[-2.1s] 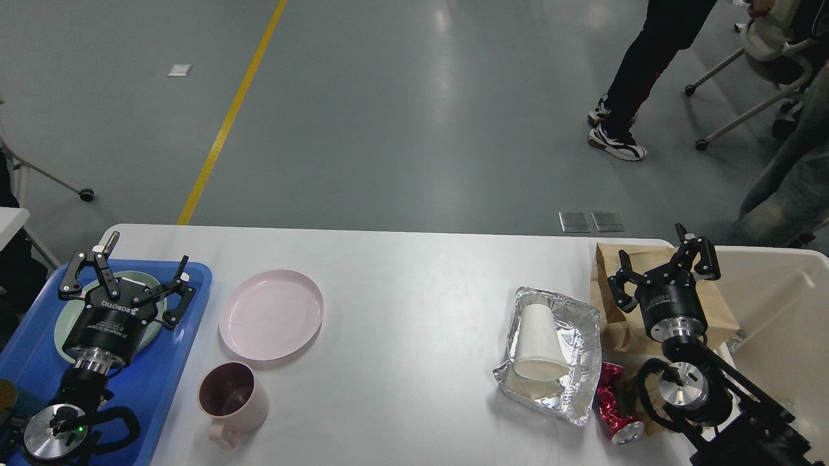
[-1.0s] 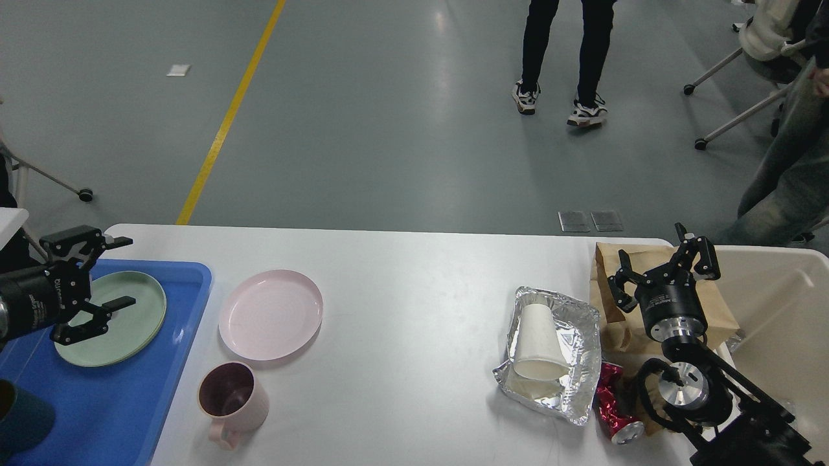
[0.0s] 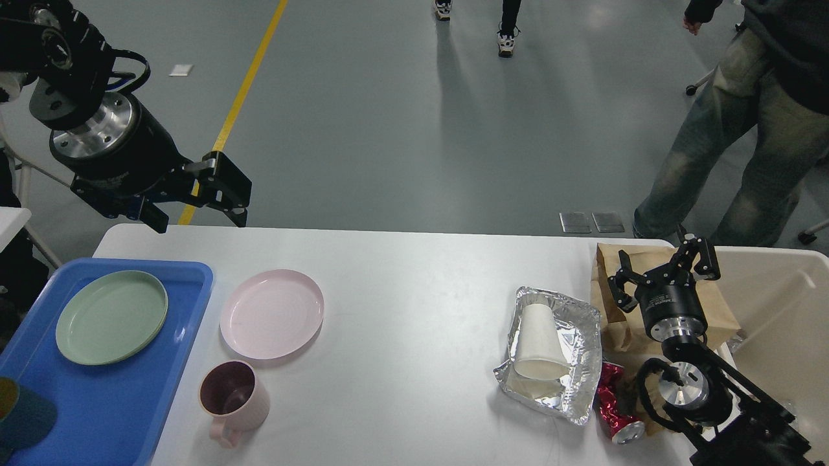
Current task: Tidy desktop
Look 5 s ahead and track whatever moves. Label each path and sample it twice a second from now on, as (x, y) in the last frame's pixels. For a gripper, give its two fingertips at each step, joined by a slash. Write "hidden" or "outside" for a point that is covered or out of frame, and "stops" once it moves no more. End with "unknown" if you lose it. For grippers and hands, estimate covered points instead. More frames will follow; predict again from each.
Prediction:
pink mug: (233, 403) (233, 403) (233, 403) (233, 403) (234, 405) (234, 408) (226, 407) (190, 348) (166, 290) (68, 323) (47, 371)
robot's left gripper: (241, 216)/(169, 220) (209, 265)/(124, 275) (197, 330)/(123, 344) (217, 396)/(160, 408) (226, 400)/(190, 409) (213, 414)/(213, 414) (205, 415)/(205, 415) (165, 346)/(165, 346) (144, 294)/(144, 294) (46, 332)/(46, 332) (18, 385)/(18, 385)

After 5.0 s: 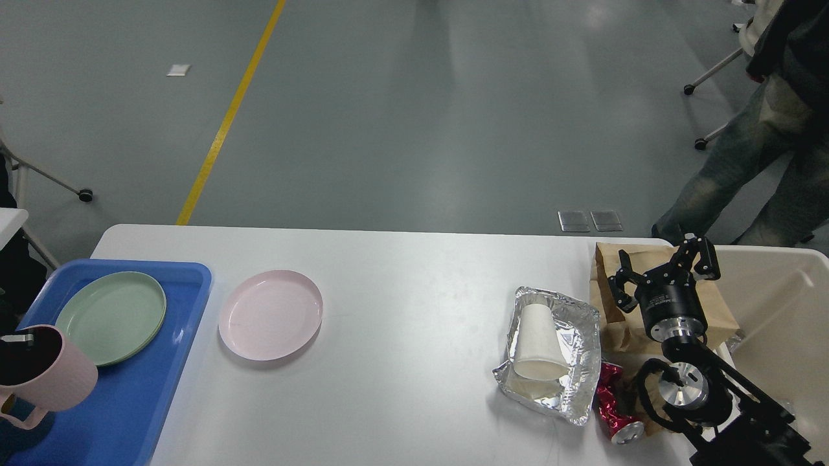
pink mug: (47, 371) (67, 395) (94, 407) (100, 409) stops
robot's left gripper: (18, 385)/(18, 385) (44, 407)/(44, 407) (71, 422)/(67, 423) (98, 405)/(36, 428) (84, 413)/(17, 437) (108, 297)/(35, 316) (255, 255)/(181, 267) (255, 269)/(186, 284) (205, 305)/(155, 342) (217, 313)/(180, 350) (245, 320)/(219, 345)

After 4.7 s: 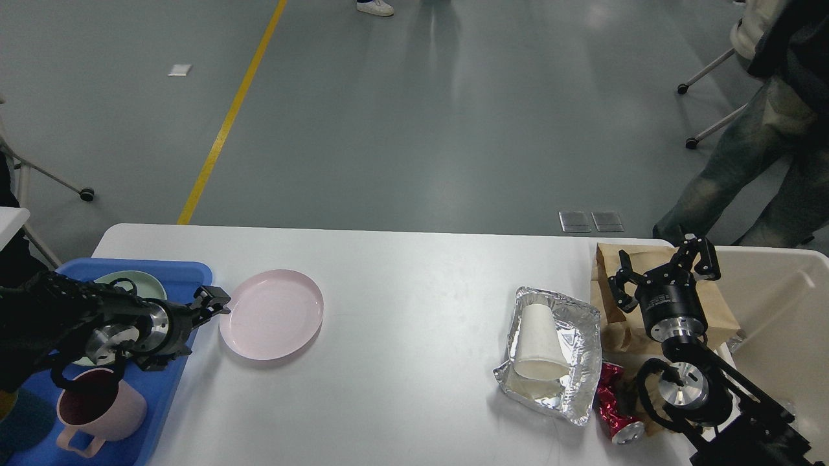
pink plate: (271, 315) (271, 315) (271, 315) (274, 317) (280, 311) (257, 268) (201, 218) (116, 238) (67, 264) (92, 295) (95, 305)
robot's left gripper: (234, 312)/(200, 345) (244, 324)/(223, 344) (241, 338)/(231, 348) (232, 351)/(232, 351) (238, 343)/(238, 343) (205, 311)/(205, 311) (131, 233)/(131, 233) (49, 248)/(49, 248) (14, 323)/(14, 323) (55, 336)/(55, 336) (46, 345)/(46, 345)

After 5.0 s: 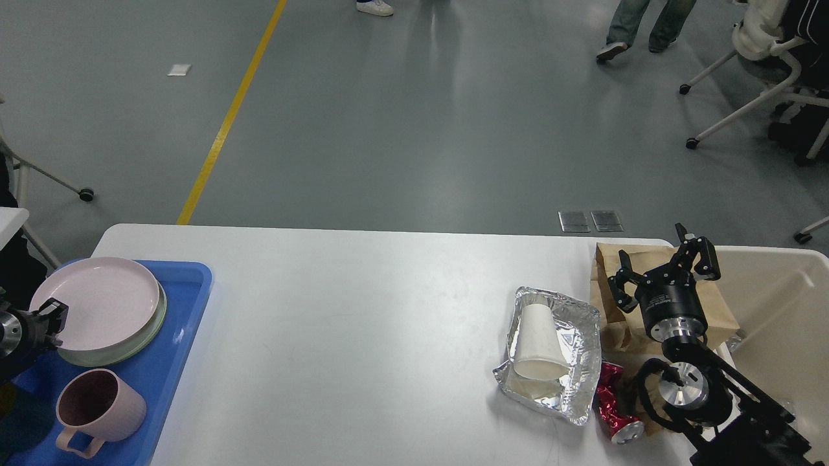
pink plate: (95, 304) (104, 314) stops
robot's left gripper: (47, 344)/(47, 344) (66, 333)/(42, 360) (73, 252)/(48, 302) (88, 155)/(132, 197) (102, 187)/(165, 205) (131, 211)/(192, 225) (128, 212)/(190, 225) (169, 217)/(226, 234) (170, 220)/(226, 239) (155, 221)/(212, 240) (155, 220)/(212, 240)

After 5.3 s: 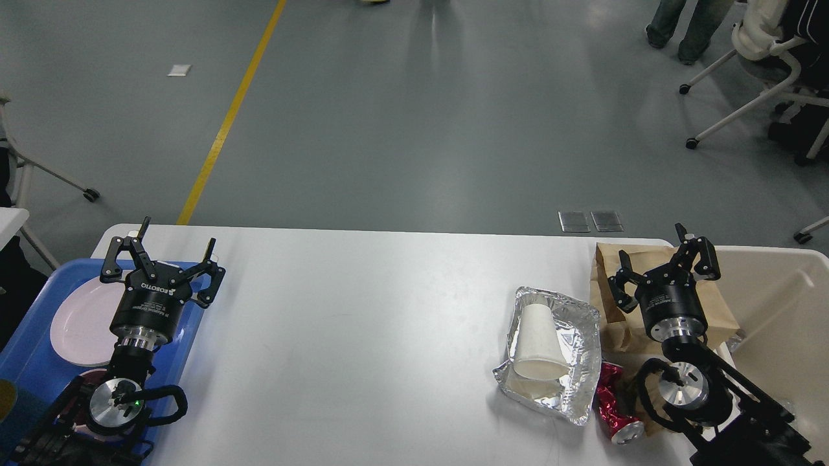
robot's right gripper: (674, 222)/(623, 246) (674, 222)/(623, 246) (682, 203)/(629, 228) (719, 212)/(666, 237) (694, 235)/(644, 260) (689, 210)/(638, 235) (710, 187)/(659, 218) (685, 172)/(691, 219) (628, 217)/(683, 243) (642, 249)/(731, 253) (653, 276)/(739, 286)

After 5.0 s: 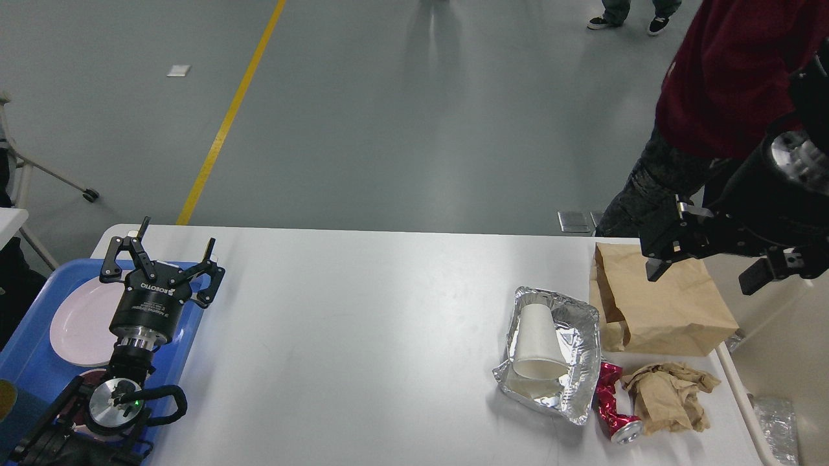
brown paper bag: (661, 300) (661, 300) (660, 301) (654, 303) (652, 311) (645, 308) (653, 290) (700, 282) (769, 312) (811, 332) (811, 356)
robot's right gripper: (653, 277)/(739, 288) (679, 288)/(739, 329) (676, 306)/(704, 355) (668, 304)/(687, 349) (674, 332)/(674, 332) (674, 335)/(674, 335) (673, 299)/(673, 299) (759, 272)/(759, 272) (824, 309)/(824, 309) outside outside

